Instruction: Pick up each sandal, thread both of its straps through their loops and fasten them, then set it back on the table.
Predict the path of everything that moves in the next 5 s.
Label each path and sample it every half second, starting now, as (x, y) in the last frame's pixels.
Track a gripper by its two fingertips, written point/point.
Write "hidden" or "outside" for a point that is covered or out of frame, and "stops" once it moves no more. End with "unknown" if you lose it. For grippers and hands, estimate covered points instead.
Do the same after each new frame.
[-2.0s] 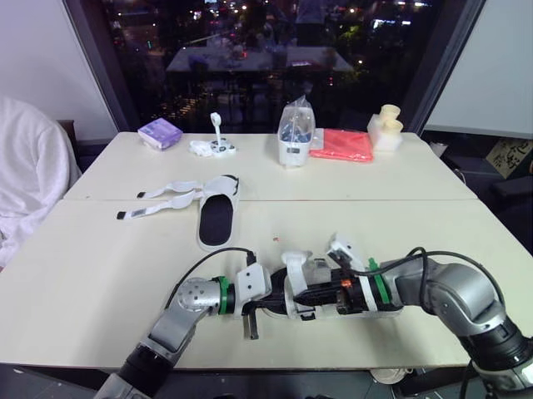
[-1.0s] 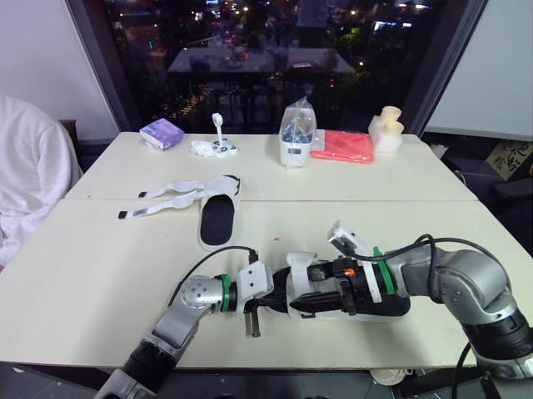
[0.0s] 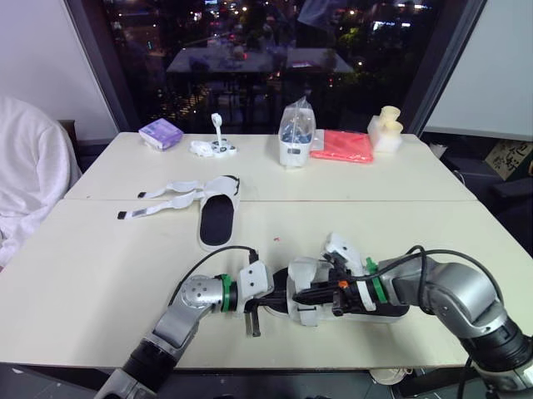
right gripper: (292, 298)/(296, 294) (296, 318)/(306, 278) (295, 327)/(304, 289) (294, 336)/(302, 300) (293, 345)/(301, 311) (303, 352)/(307, 346) (312, 369)/(315, 366) (315, 330)/(317, 327) (306, 294)/(311, 287) (297, 282)/(309, 261) (292, 260)/(304, 241)

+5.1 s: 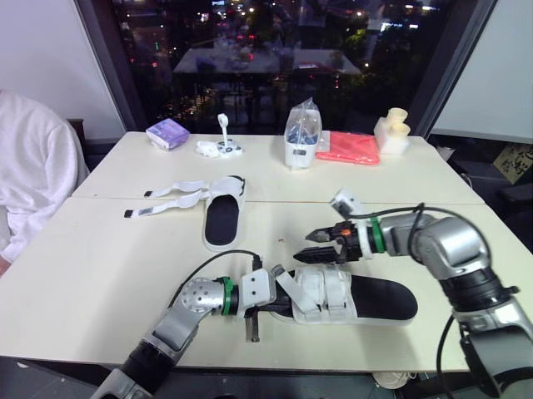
white sandal with black footbed: (343, 298) (343, 298) (343, 298) (343, 298) (342, 295) (341, 293) (338, 289) stops
right gripper: (293, 256)/(305, 238) (298, 257)/(306, 237) (277, 288)/(281, 264) (277, 272)/(281, 263) (282, 256)/(286, 253) (286, 249)/(290, 247) (293, 244)/(297, 241) (296, 243)/(300, 239) (294, 246)/(297, 243) (293, 256)/(299, 247) (296, 258)/(304, 251)

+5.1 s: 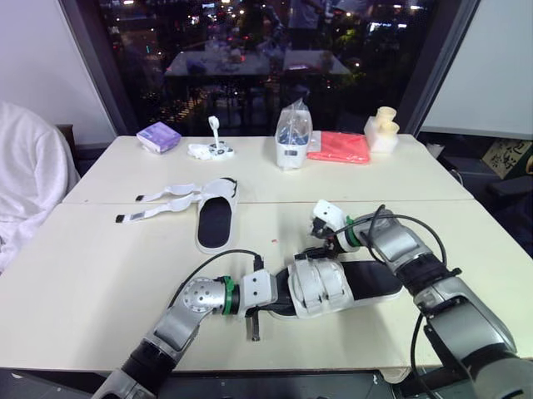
white sandal with black footbed: (335, 287) (335, 286) (332, 285) (329, 285) (325, 283) (336, 263) (365, 218) (363, 219) stops
left gripper: (301, 303)/(301, 306) (301, 303)/(301, 306) (300, 302)/(300, 305) (279, 289)/(279, 292) (256, 267)/(256, 269) (251, 247)/(251, 250) (257, 236)/(257, 239) (256, 237)/(256, 239) (256, 241)/(256, 244) (242, 214)/(250, 239) (215, 190)/(237, 213)
right gripper: (297, 257)/(304, 252) (338, 233)/(347, 207) (335, 240)/(342, 249) (316, 252)/(324, 271) (296, 267)/(305, 278) (309, 251)/(313, 257) (345, 188)/(346, 195) (350, 185)/(348, 194) (363, 191)/(341, 197) (334, 231)/(336, 214) (315, 254)/(332, 225)

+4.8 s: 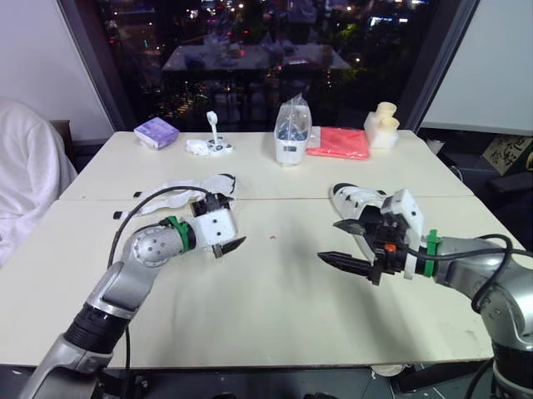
white sandal with black footbed: (215, 210) (215, 210) (213, 210) (228, 222) (255, 243) (265, 275) (261, 288) stops
left gripper: (233, 198)/(247, 237) (188, 179)/(223, 178) (202, 178)/(215, 183) (230, 194)/(232, 201) (267, 222)/(265, 227) (285, 262)/(280, 265) (284, 277)/(268, 286) (254, 260)/(236, 282) (246, 242)/(232, 262) (246, 225)/(236, 238) (246, 209)/(240, 214)
right gripper: (316, 254)/(332, 224) (313, 254)/(331, 226) (314, 259)/(333, 231) (322, 258)/(341, 230) (333, 254)/(352, 227) (340, 250)/(360, 224) (337, 252)/(358, 225) (333, 258)/(352, 230) (329, 267)/(344, 248) (325, 276)/(336, 268) (321, 286)/(327, 289)

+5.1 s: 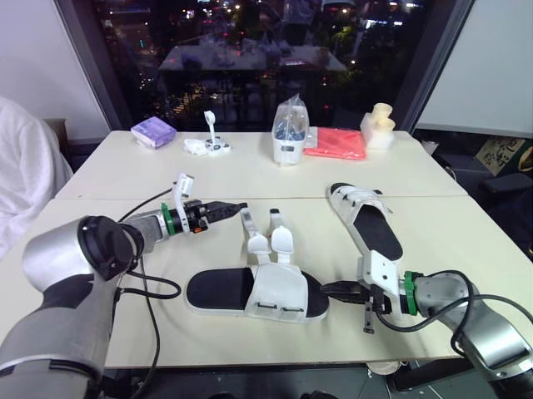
left gripper: (246, 205)/(241, 209) (238, 199)/(234, 204) (230, 193)/(227, 198) (232, 210)/(228, 215) (254, 225)/(246, 233) (269, 230)/(259, 239) (273, 236)/(264, 243) (275, 209)/(268, 216) (270, 188)/(266, 193) (281, 192)/(279, 195) (289, 267)/(281, 271)
right gripper: (320, 288)/(326, 293) (314, 287)/(319, 292) (308, 287)/(312, 291) (303, 291)/(305, 295) stops

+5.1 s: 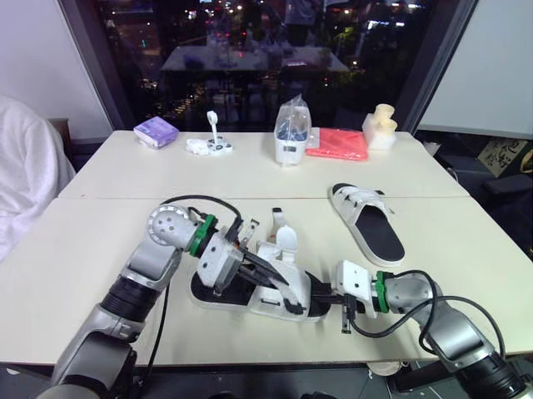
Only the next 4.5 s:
left gripper: (289, 284)/(280, 288) (300, 292)/(265, 337) (253, 275)/(239, 311) (242, 302)/(241, 331) (257, 327)/(261, 354) (267, 341)/(269, 349) (267, 274)/(268, 276) (272, 265)/(273, 267) stops

